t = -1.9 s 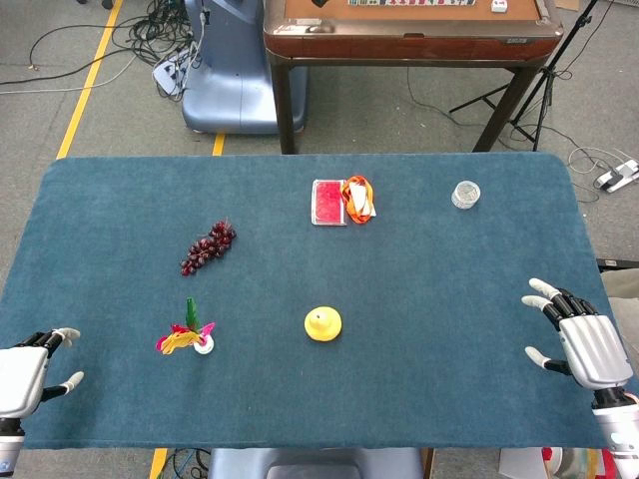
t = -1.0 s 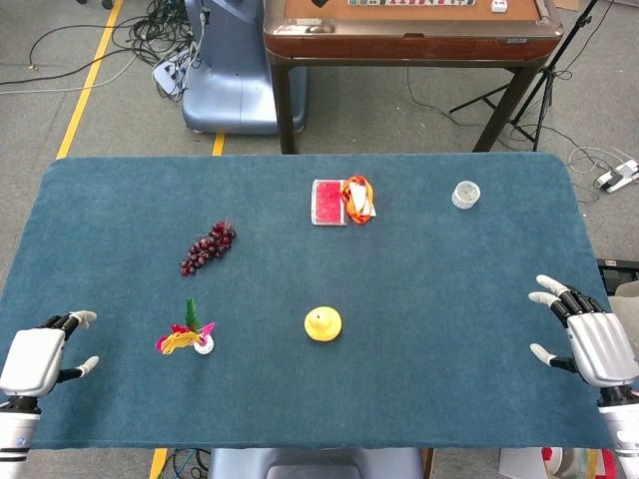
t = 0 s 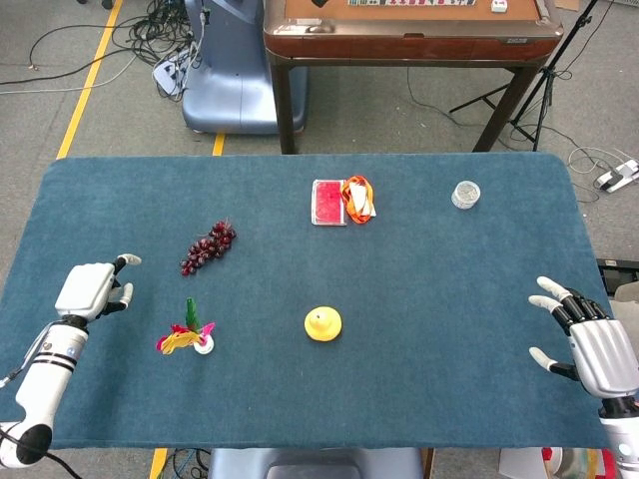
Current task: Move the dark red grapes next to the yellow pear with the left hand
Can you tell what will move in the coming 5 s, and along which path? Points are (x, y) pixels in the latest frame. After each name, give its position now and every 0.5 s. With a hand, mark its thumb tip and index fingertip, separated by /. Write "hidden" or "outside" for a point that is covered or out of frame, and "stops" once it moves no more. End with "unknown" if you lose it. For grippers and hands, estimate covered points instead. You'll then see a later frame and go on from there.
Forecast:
dark red grapes: (210, 246) (210, 246) (210, 246) (210, 246) (210, 246) (215, 247) (224, 257) stops
left robot hand: (130, 286)/(139, 261) (141, 268)/(149, 244) (157, 262)/(164, 241) (174, 265)/(179, 234) (184, 266)/(188, 232) (195, 269)/(201, 242) (201, 277)/(209, 256) (206, 272)/(206, 260) (196, 259)/(204, 237) (205, 259)/(211, 233) (211, 261)/(216, 234)
right robot hand: (531, 350)/(530, 298) (532, 349)/(531, 298) (532, 349)/(531, 298) (536, 349)/(535, 298) (538, 349)/(538, 298) (539, 348)/(539, 297) (539, 347)/(539, 296) (540, 347)/(540, 296) (540, 347)/(541, 296) stops

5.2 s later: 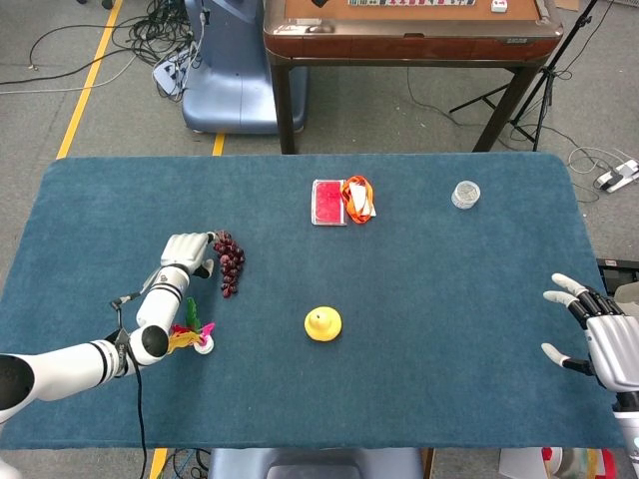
dark red grapes: (230, 261) (236, 265) (235, 265) (235, 265) (235, 265) (235, 265) (243, 268) (255, 271) (264, 274) stops
left robot hand: (211, 262)/(217, 237) (214, 272)/(219, 248) (209, 274)/(218, 252) (206, 259)/(214, 233) (213, 254)/(220, 229) (213, 263)/(220, 238) (215, 273)/(222, 249) (224, 280)/(231, 257) (234, 283)/(242, 262) (238, 275)/(247, 260) (232, 261)/(242, 243)

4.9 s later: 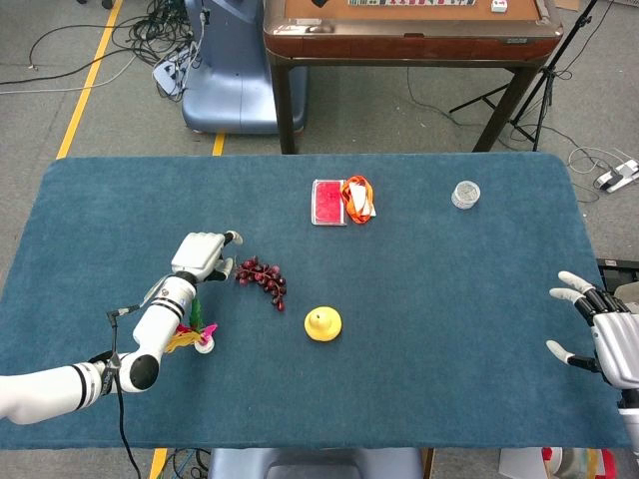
dark red grapes: (264, 278) (264, 278) (264, 278) (264, 278) (264, 278) (264, 278) (264, 278) (266, 280) (269, 289) (267, 294) (267, 294)
left robot hand: (231, 260)/(241, 242) (239, 259)/(249, 243) (244, 253)/(254, 237) (253, 253)/(262, 239) (255, 256)/(264, 241) (248, 271)/(258, 250) (244, 273)/(251, 255) (250, 279)/(258, 261) (257, 296)/(267, 276) (249, 301)/(259, 283) (247, 296)/(257, 276)

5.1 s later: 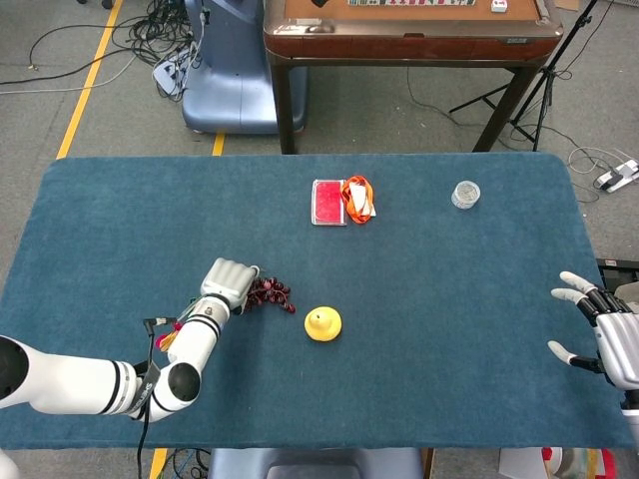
dark red grapes: (267, 294) (267, 294) (265, 296) (261, 299) (257, 301) (257, 300) (259, 300) (258, 302) (254, 312) (253, 326) (251, 332)
left robot hand: (247, 294)/(258, 273) (252, 289)/(263, 265) (245, 297)/(254, 276) (237, 304)/(245, 284) (230, 309)/(238, 290) (232, 308)/(240, 287) (249, 301)/(262, 274) (252, 309)/(264, 285) (241, 320)/(251, 297) (237, 331)/(249, 308) (239, 332)/(251, 313)

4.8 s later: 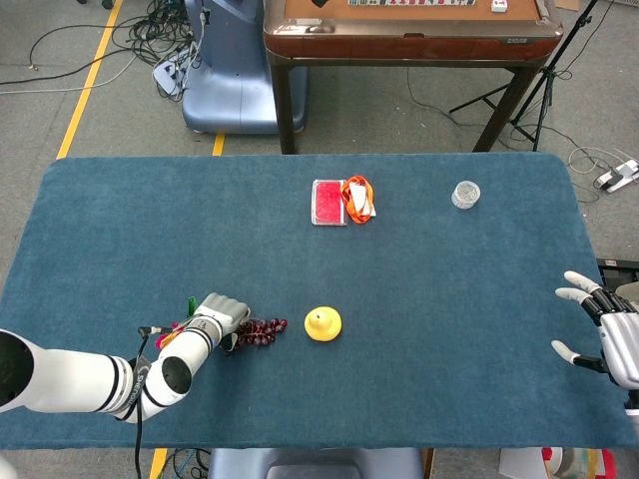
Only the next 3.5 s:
left robot hand: (236, 335)/(248, 313) (245, 326)/(256, 311) (241, 306)/(256, 284) (190, 292)/(207, 265) (136, 299)/(152, 265) (103, 324)/(115, 285) (92, 358)/(98, 317) (79, 368)/(81, 326)
right robot hand: (553, 342)/(557, 291) (552, 342)/(556, 291) (552, 342)/(556, 291) (548, 343)/(551, 292) (544, 344)/(545, 293) stops

